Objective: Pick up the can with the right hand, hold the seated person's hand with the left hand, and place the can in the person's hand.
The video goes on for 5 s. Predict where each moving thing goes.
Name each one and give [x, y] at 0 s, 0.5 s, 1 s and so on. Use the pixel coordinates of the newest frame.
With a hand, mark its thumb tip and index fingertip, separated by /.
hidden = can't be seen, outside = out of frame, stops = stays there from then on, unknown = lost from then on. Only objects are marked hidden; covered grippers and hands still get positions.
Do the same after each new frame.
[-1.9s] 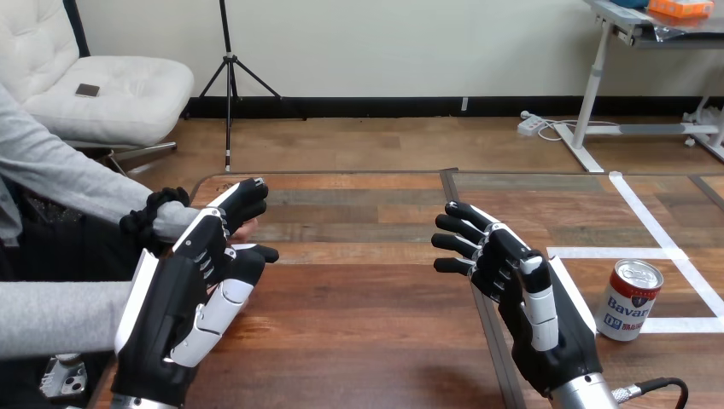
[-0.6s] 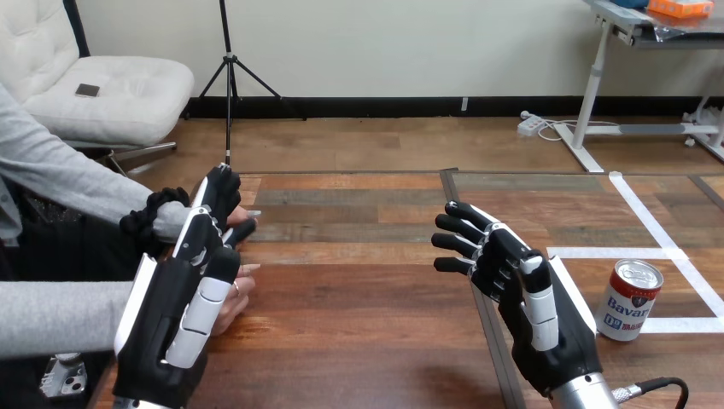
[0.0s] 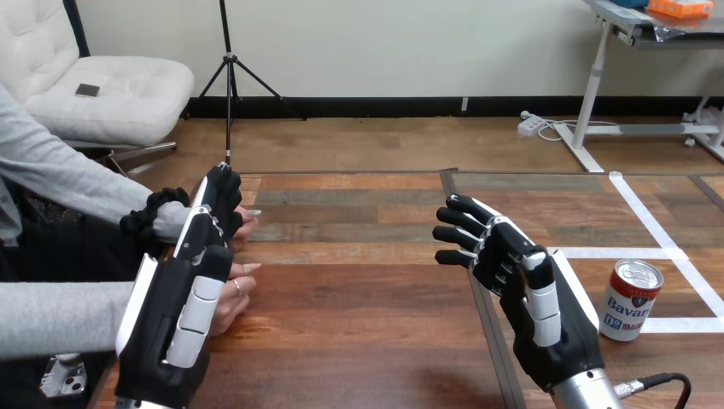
right robot hand: [534, 252]/[449, 200] [534, 252]/[449, 200] [536, 251]/[452, 199] [547, 249]/[466, 192] [582, 225]/[510, 157] [621, 195]/[555, 115] [642, 185]/[584, 107] [658, 180]/[611, 107] [661, 183]/[635, 115] [645, 198]/[655, 135] [635, 212]/[667, 148]

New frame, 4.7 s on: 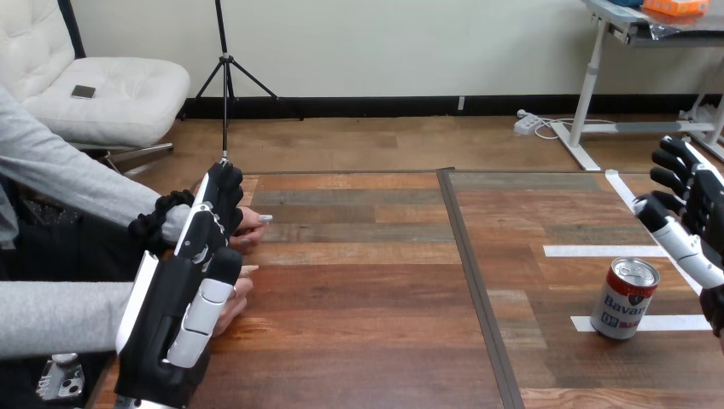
right robot hand: [638, 204]/[663, 142] [632, 216]/[670, 152] [627, 228]/[678, 162] [621, 240]/[686, 172] [615, 254]/[679, 189] [609, 268]/[672, 207] [603, 278]/[666, 219] [599, 281]/[663, 223] [594, 285]/[659, 227] [591, 289]/[650, 232] [588, 294]/[641, 237]

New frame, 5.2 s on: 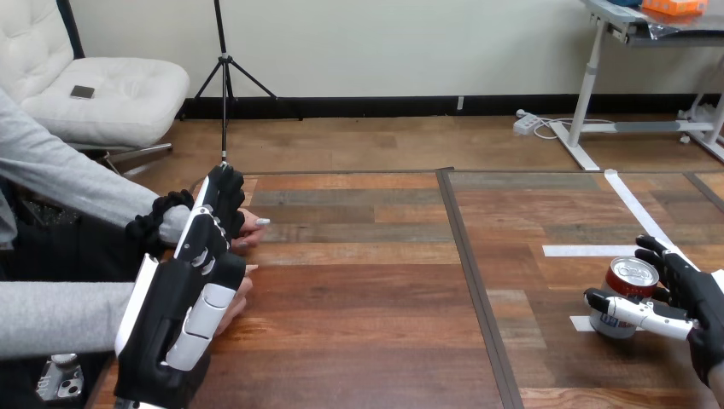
right robot hand: [587, 296]/[638, 240] [586, 288]/[634, 235] [584, 282]/[630, 232] [580, 287]/[623, 237] [577, 294]/[618, 243] [575, 298]/[615, 244] [573, 301]/[612, 246] [574, 303]/[612, 248] [583, 298]/[616, 251] [589, 295]/[621, 255] [591, 293]/[622, 258]

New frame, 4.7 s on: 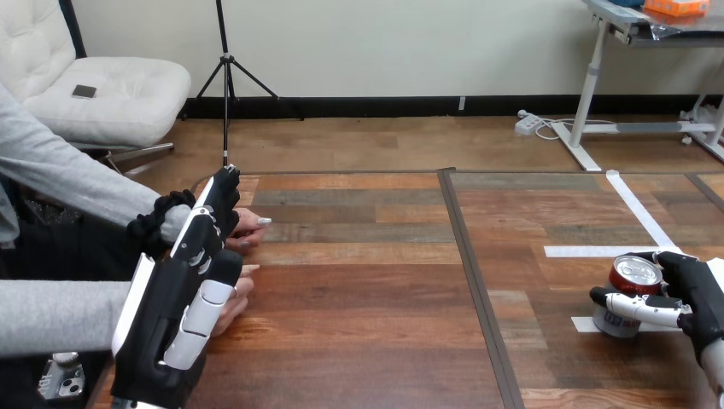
red and white can: [627, 296] [628, 296] [628, 297] [628, 296] [627, 292] [625, 287] [623, 283] [620, 279] [613, 273] [607, 264] [603, 257]
left robot hand: [232, 254]/[232, 168] [232, 252]/[233, 167] [233, 251]/[234, 166] [233, 250]/[235, 165] [233, 250]/[236, 164] [233, 250]/[236, 164] [234, 250]/[236, 164] [235, 251]/[237, 165] [237, 253]/[240, 167] [243, 256]/[245, 176] [251, 262]/[251, 194]
right robot hand: [592, 294]/[623, 256] [591, 292]/[621, 260] [590, 290]/[618, 263] [588, 288]/[615, 263] [586, 284]/[612, 260] [584, 280]/[609, 257] [581, 276]/[606, 252] [576, 273]/[601, 249] [569, 270]/[594, 244] [562, 263]/[586, 234] [557, 258]/[580, 228]

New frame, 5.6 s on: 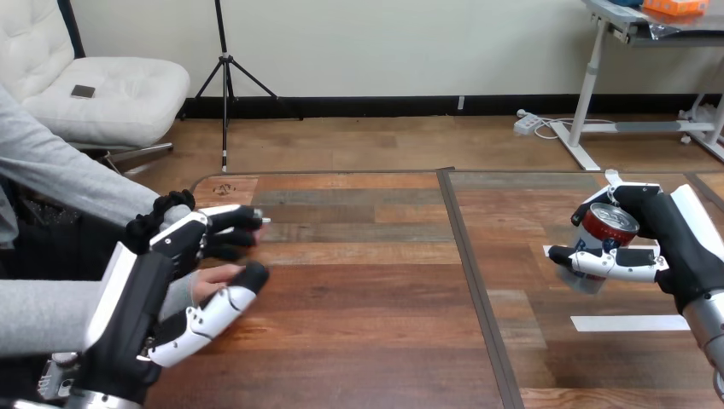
left robot hand: [260, 269]/[259, 216] [251, 290]/[245, 214] [242, 311]/[231, 211] [228, 322]/[213, 208] [207, 317]/[189, 202] [199, 320]/[187, 199] [201, 333]/[188, 215] [204, 347]/[190, 232] [206, 357]/[196, 243] [205, 361]/[200, 251] [196, 367]/[192, 255]

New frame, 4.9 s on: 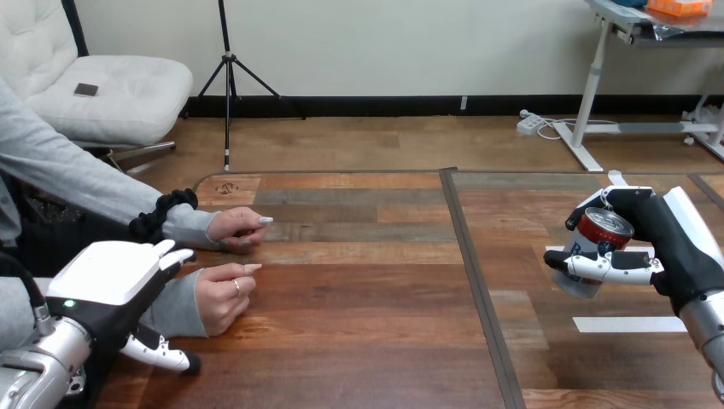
left robot hand: [197, 367]/[193, 256] [193, 364]/[184, 251] [189, 357]/[179, 244] [183, 356]/[174, 249] [178, 354]/[168, 253] [173, 356]/[169, 272] [166, 360]/[164, 278] [157, 368]/[159, 281] [155, 368]/[162, 277] [158, 356]/[164, 269] [158, 356]/[164, 266]
person's right hand: [260, 267]/[253, 285] [261, 267]/[253, 285] [260, 267]/[252, 285] [260, 267]/[252, 285] [259, 267]/[252, 285] [259, 267]/[251, 285] [257, 268]/[250, 285] [259, 267]/[251, 285] [265, 268]/[257, 285] [276, 273]/[267, 290] [277, 273]/[268, 288]

